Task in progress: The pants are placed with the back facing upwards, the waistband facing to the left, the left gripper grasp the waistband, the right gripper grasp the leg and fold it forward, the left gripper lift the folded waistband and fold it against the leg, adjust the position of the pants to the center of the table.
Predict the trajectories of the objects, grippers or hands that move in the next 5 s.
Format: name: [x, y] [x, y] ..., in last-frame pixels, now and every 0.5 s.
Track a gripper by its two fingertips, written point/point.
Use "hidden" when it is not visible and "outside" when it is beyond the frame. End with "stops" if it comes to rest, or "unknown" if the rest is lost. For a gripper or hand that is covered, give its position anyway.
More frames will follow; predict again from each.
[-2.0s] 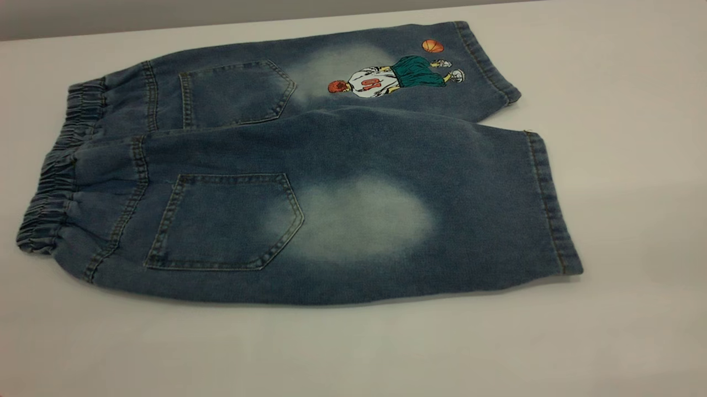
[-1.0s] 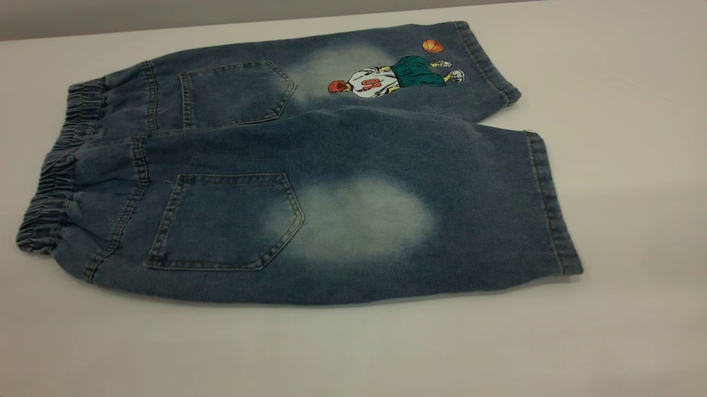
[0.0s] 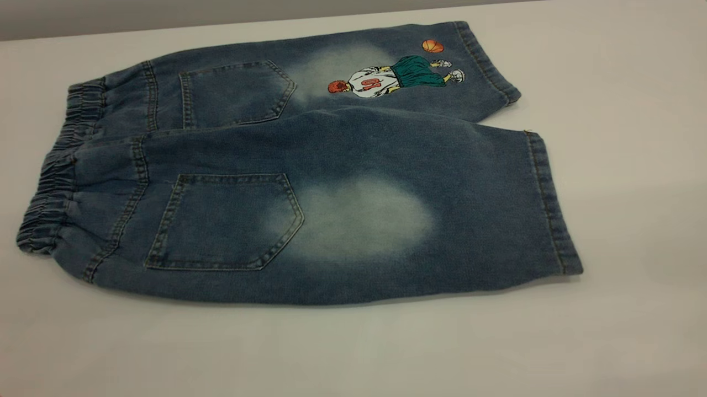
right gripper: outside outside outside outside outside [508, 108]/[549, 167] [516, 176]/[561, 229] [525, 245]/[572, 290] [540, 246]/[586, 292] [562, 224]/[603, 275] [548, 224]/[582, 281]

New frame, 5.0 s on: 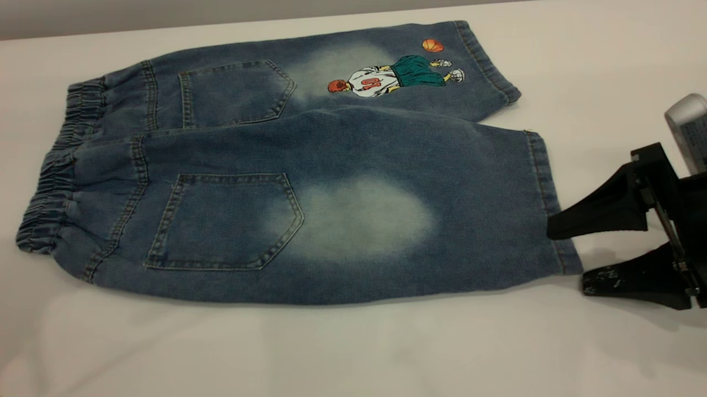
left gripper: outside outside outside outside outside outside outside [55, 169]/[13, 184] [25, 186]/[3, 204] [18, 220]/[0, 238] [25, 222]/[0, 242]
right gripper: [549, 227]/[583, 283] [538, 196]/[568, 250] [539, 209]/[569, 261] [510, 226]/[541, 276] [530, 248]/[540, 267] [534, 225]/[540, 238] stops

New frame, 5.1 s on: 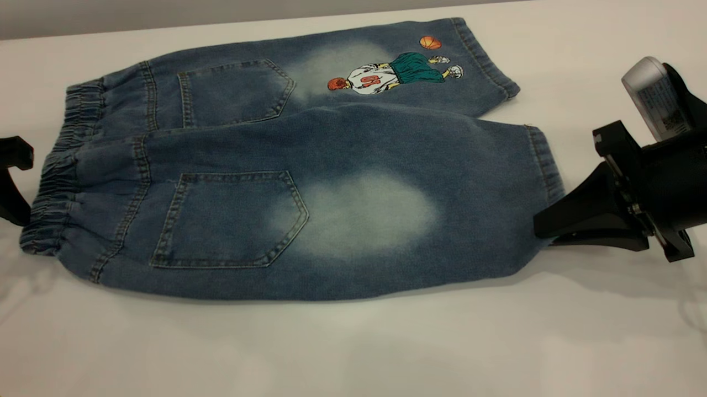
blue denim pants: [299, 168] [299, 168] [299, 168] [299, 168] [299, 168] [296, 167] [293, 165] [296, 158] [286, 137] [284, 155] [279, 169]
left gripper: [27, 219]/[0, 240] [31, 219]/[0, 240] [45, 221]/[0, 243] [60, 228]/[4, 248] [84, 232]/[17, 251] [72, 234]/[48, 244] [67, 238]/[53, 244] [92, 217]/[79, 222] [93, 153]/[80, 159] [73, 148]/[59, 153] [46, 145]/[34, 150]
right gripper: [535, 225]/[541, 239] [533, 223]/[539, 237] [532, 222]/[539, 236] [531, 221]/[538, 235] [530, 221]/[537, 235] [529, 220]/[536, 234] [520, 202]/[527, 216] [520, 165]/[527, 179] [529, 96]/[534, 110] [557, 96]/[561, 111] [579, 91]/[583, 107]

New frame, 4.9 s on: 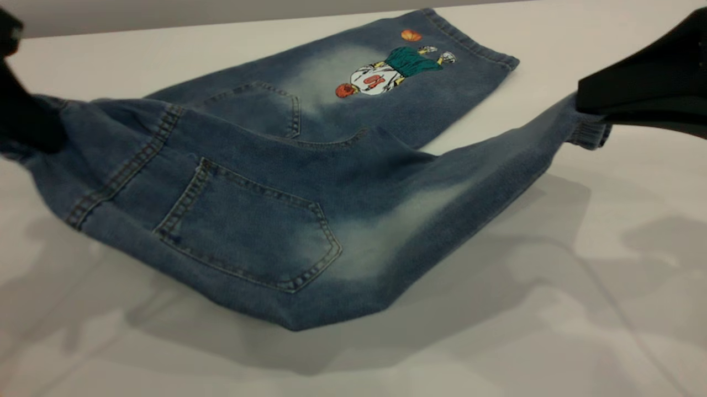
blue denim pants: [283, 169] [269, 169] [274, 150] [292, 130] [286, 130] [291, 122] [289, 117] [282, 113] [268, 107] [263, 111] [250, 121]
left gripper: [59, 144]/[44, 149] [4, 149]/[2, 154] [10, 140]/[0, 144] [26, 133]/[13, 139] [66, 131]/[54, 136] [72, 117]/[60, 122] [73, 116]/[61, 122] [88, 110]/[76, 117] [86, 92]/[74, 99] [83, 89]/[66, 97] [75, 76]/[22, 88]
right gripper: [578, 96]/[581, 111] [583, 75]/[587, 91] [582, 29]/[587, 45] [557, 23]/[562, 38] [541, 0]/[546, 8] [505, 0]/[510, 1] outside outside outside [422, 0]/[432, 6] [419, 0]/[456, 6]

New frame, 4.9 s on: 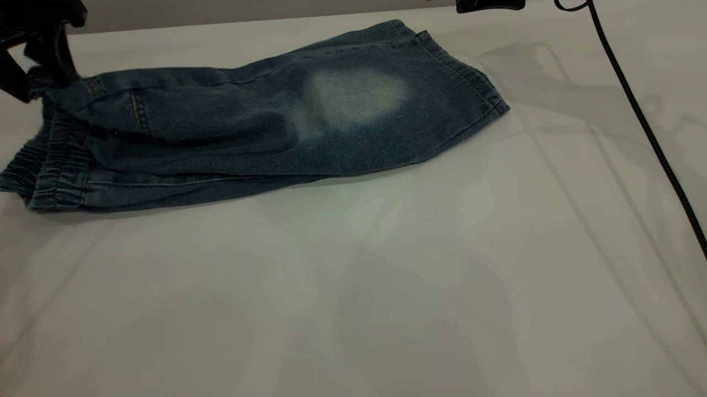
left gripper: [75, 86]/[24, 98] [72, 29]/[8, 37] outside [23, 40]/[0, 55] [7, 96]/[0, 112] [2, 131]/[0, 148] [27, 149]/[0, 162] [64, 153]/[6, 161] [77, 155]/[24, 164] [73, 160]/[38, 166] [64, 165]/[49, 169]

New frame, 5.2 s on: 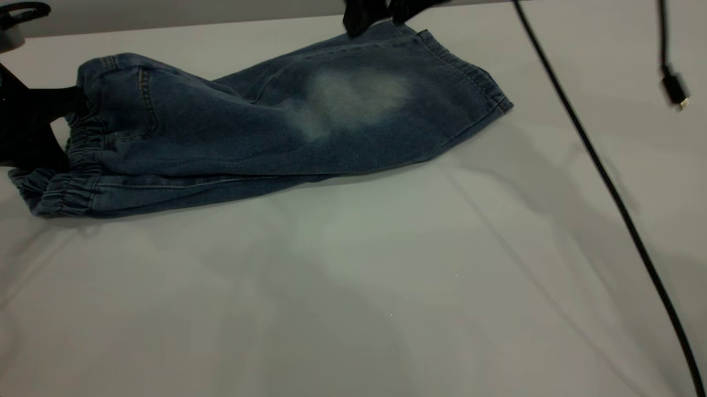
blue denim pants: [253, 122] [256, 127] [261, 131] [277, 122] [293, 113] [302, 109] [312, 111] [325, 114] [332, 117] [340, 120] [353, 123]
left gripper: [65, 165]/[50, 170] [60, 119]/[46, 124] [55, 76]/[43, 82] outside outside outside outside outside outside outside [425, 9]/[415, 13]
right gripper: [352, 32]/[397, 21] [352, 89]/[393, 74] [351, 140]/[390, 122] [353, 124]/[389, 107] [355, 109]/[388, 91] [382, 116]/[415, 95] [407, 130]/[444, 107] [412, 95]/[451, 81] [425, 0]/[464, 9] outside outside

